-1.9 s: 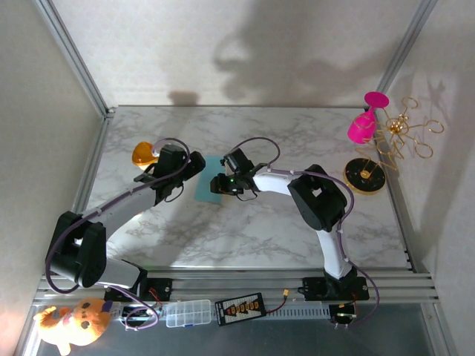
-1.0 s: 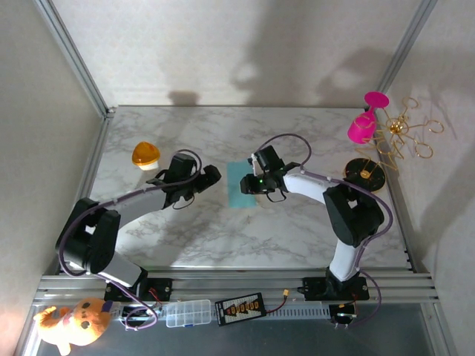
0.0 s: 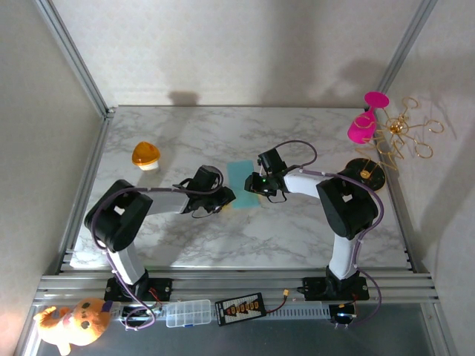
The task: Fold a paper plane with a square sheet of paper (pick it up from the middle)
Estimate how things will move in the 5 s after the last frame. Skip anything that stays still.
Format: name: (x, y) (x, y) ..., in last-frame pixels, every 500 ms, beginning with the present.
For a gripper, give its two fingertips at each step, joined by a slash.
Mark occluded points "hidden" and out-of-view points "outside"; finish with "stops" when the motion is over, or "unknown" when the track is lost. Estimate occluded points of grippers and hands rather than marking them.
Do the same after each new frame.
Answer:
robot's left gripper: (229, 203)/(234, 199) (229, 203)/(234, 199) (230, 203)/(237, 199) (235, 203)/(243, 199) (230, 194)/(240, 189) (225, 190)/(234, 186) (228, 200)/(236, 196) (231, 200)/(238, 196) (234, 192)/(240, 188) (234, 189)/(238, 187) (235, 185)/(235, 185)

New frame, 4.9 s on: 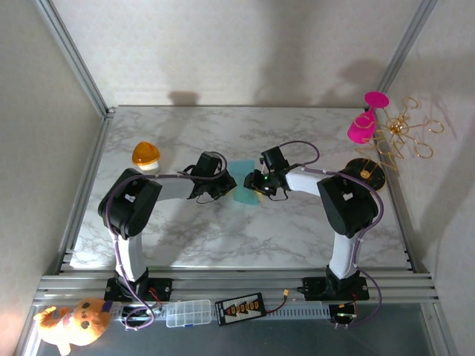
teal folded paper sheet: (243, 182) (243, 182) (243, 182) (243, 182) (241, 184) (236, 188) stops
robot's left gripper: (234, 186)/(235, 186) (235, 184)/(235, 184) (236, 185)/(236, 185) (236, 186)/(236, 186) (233, 188)/(236, 185) (225, 178)/(231, 174) (230, 183)/(232, 182) stops
robot's right gripper: (247, 186)/(255, 189) (246, 177)/(261, 175) (234, 202)/(245, 187) (240, 199)/(246, 190) (240, 198)/(240, 198) (235, 211)/(235, 211) (236, 210)/(236, 210) (238, 201)/(239, 201) stops

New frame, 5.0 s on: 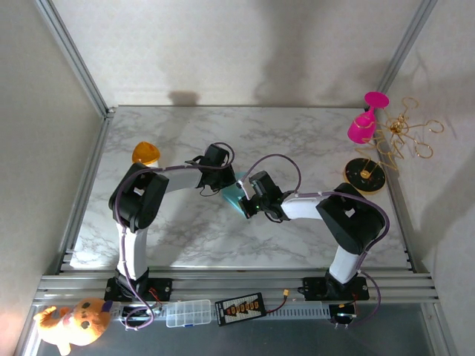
robot's left gripper: (233, 181)/(233, 181) (233, 181)/(233, 181) (234, 181)/(234, 181) (231, 180)/(233, 179) (224, 184)/(228, 181) (234, 191)/(235, 190) (232, 195)/(232, 195) stops
robot's right gripper: (241, 203)/(241, 203) (241, 201)/(241, 201) (241, 201)/(241, 201) (241, 201)/(241, 201) (241, 201)/(241, 201) (240, 200)/(241, 200) (240, 200)/(240, 200) (240, 200)/(240, 200) (239, 200)/(240, 199) (241, 186)/(248, 184) (239, 201)/(241, 200)

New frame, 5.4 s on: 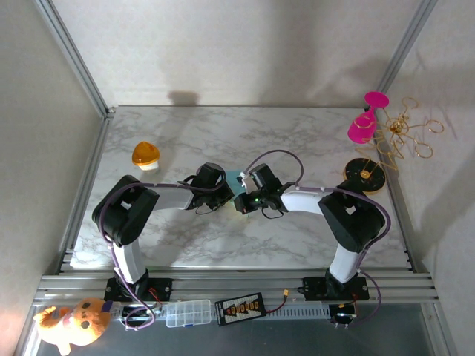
robot's right gripper: (235, 206)/(236, 206) (236, 209)/(237, 208) (237, 208)/(237, 208) (238, 209)/(239, 209) (240, 209)/(241, 209) (243, 211)/(244, 211) (244, 213)/(245, 213) (245, 214)/(247, 214) (240, 206)/(241, 206) stops

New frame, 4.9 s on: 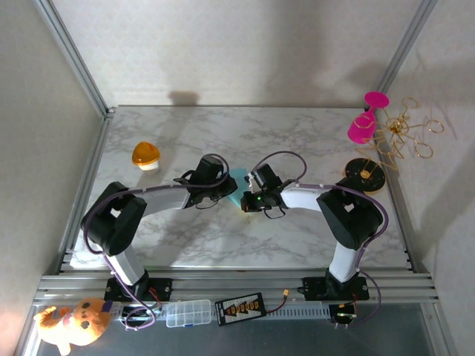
robot's left gripper: (235, 187)/(236, 186) (238, 199)/(238, 199) (237, 200)/(237, 200) (228, 195)/(228, 195) (214, 183)/(214, 183) (232, 195)/(233, 195) (232, 195)/(232, 195) (232, 195)/(232, 195) (232, 194)/(232, 194) (232, 194)/(234, 193) (210, 181)/(218, 171)
robot's right gripper: (243, 207)/(243, 207) (243, 207)/(243, 207) (243, 207)/(243, 207) (244, 208)/(244, 207) (244, 208)/(244, 208) (244, 207)/(244, 207) (238, 202)/(239, 202) (237, 202)/(237, 202) (241, 207)/(241, 207) (252, 210)/(252, 210) (243, 192)/(246, 192)

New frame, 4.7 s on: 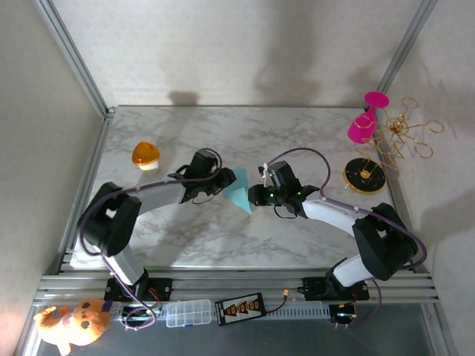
robot's left gripper: (227, 183)/(234, 178) (209, 187)/(218, 177) (220, 194)/(226, 187) (223, 195)/(229, 188) (225, 195)/(229, 190) (227, 193)/(231, 190) (226, 192)/(229, 190) (227, 191)/(227, 191) (230, 189)/(230, 189) stops
robot's right gripper: (249, 195)/(251, 195) (240, 193)/(243, 193) (243, 198)/(246, 198) (243, 198)/(245, 198) (242, 198)/(245, 198) (242, 198)/(245, 198) (242, 198)/(245, 198) (241, 196)/(247, 196) (248, 187)/(259, 183) (242, 205)/(248, 199) (244, 206)/(249, 201)

